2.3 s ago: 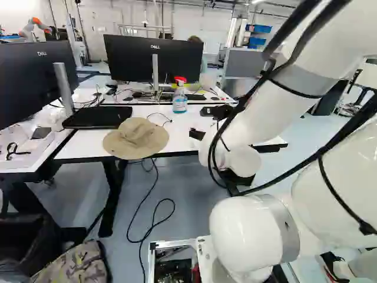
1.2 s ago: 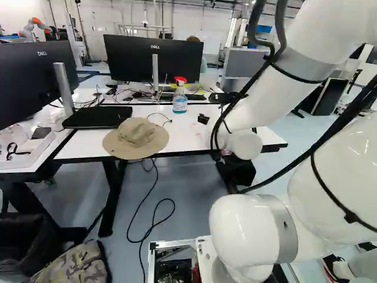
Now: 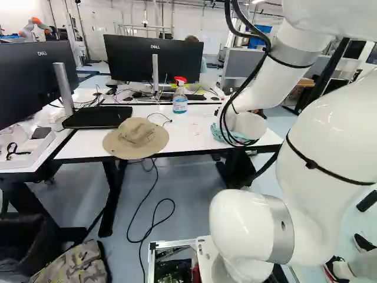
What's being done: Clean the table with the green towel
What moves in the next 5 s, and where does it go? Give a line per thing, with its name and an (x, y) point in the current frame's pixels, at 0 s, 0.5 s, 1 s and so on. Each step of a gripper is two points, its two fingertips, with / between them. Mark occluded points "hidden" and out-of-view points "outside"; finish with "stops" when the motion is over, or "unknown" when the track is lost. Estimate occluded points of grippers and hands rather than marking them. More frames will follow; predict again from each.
green towel: (232, 133) (232, 133) (232, 133) (232, 133) (231, 132) (230, 131) (225, 130) (219, 130) (213, 129) (205, 128) (197, 129)
robot's right gripper: (219, 112)/(243, 115) (225, 119)/(248, 123) (224, 126)/(247, 130) (223, 130)/(246, 134) (226, 131)/(242, 133) (232, 132)/(236, 133) (232, 127)/(235, 128) (224, 122)/(228, 122) (216, 122)/(219, 122) (208, 122)/(211, 122) (199, 122)/(202, 122)

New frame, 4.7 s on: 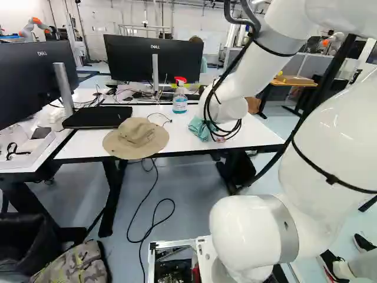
green towel: (201, 128) (194, 129) (194, 131) (195, 134) (198, 134) (202, 133) (203, 130) (198, 129) (193, 128) (188, 131) (187, 136)
robot's right gripper: (204, 122)/(207, 122) (196, 123)/(200, 122) (197, 127)/(200, 127) (197, 134)/(201, 134) (200, 134)/(203, 134) (207, 133)/(211, 133) (207, 128)/(211, 128) (202, 124)/(205, 124) (194, 125)/(197, 125) (189, 128)/(192, 128) (189, 133)/(192, 132)

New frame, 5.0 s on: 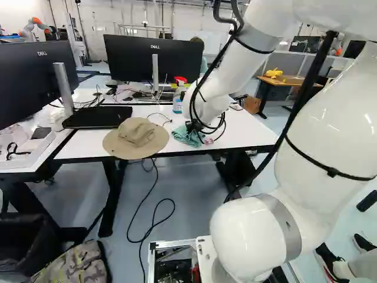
green towel: (187, 136) (193, 138) (198, 136) (200, 133) (198, 128) (194, 126) (188, 126) (185, 129) (187, 133) (189, 134) (189, 135)
robot's right gripper: (189, 133)/(192, 132) (196, 136)/(199, 136) (203, 134)/(207, 134) (206, 130)/(209, 130) (203, 125)/(206, 125) (196, 122)/(199, 122) (189, 122)/(192, 122) (185, 126)/(188, 125) (189, 130)/(193, 129) (197, 134)/(200, 134) (199, 129)/(202, 129)

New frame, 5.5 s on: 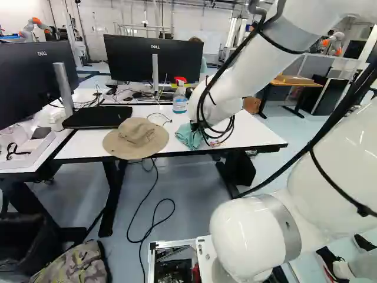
green towel: (190, 136) (187, 137) (190, 131) (190, 126) (190, 121) (189, 118) (188, 119) (188, 122) (190, 123) (192, 124) (195, 124)
robot's right gripper: (193, 130)/(196, 130) (190, 131)/(193, 131) (193, 125)/(197, 124) (194, 119)/(198, 119) (192, 115)/(195, 115) (191, 112)/(194, 112) (191, 115)/(194, 115) (190, 120)/(193, 120) (190, 121)/(193, 121) (191, 123)/(194, 123) (198, 125)/(201, 125)

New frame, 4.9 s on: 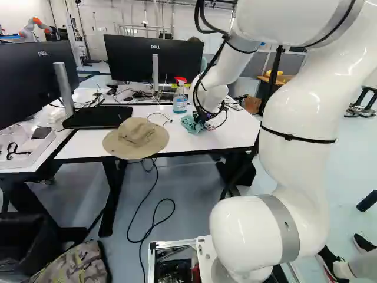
green towel: (194, 124) (197, 123) (192, 123) (186, 124) (189, 126) (194, 125) (196, 124) (192, 123) (188, 124) (187, 124) (184, 127)
robot's right gripper: (196, 125)/(199, 125) (201, 124)/(204, 124) (194, 122)/(197, 122) (188, 124)/(191, 124) (192, 127)/(195, 127) (200, 127)/(203, 127) (200, 124)/(203, 124) (193, 123)/(196, 123) (189, 124)/(192, 123) (189, 119)/(192, 119) (187, 122)/(190, 122)

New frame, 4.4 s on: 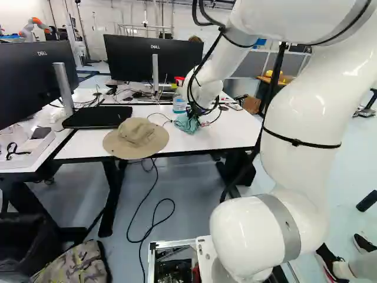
green towel: (187, 123) (184, 126) (183, 131) (182, 134) (180, 134) (179, 134) (178, 134) (178, 133) (180, 126) (183, 119) (190, 117)
robot's right gripper: (190, 119)/(193, 119) (187, 121)/(190, 121) (186, 126)/(189, 126) (183, 130)/(187, 130) (180, 130)/(184, 130) (178, 130)/(182, 130) (179, 130)/(182, 131) (179, 130)/(182, 131) (181, 120)/(185, 121) (186, 114)/(189, 115) (192, 112)/(195, 113)

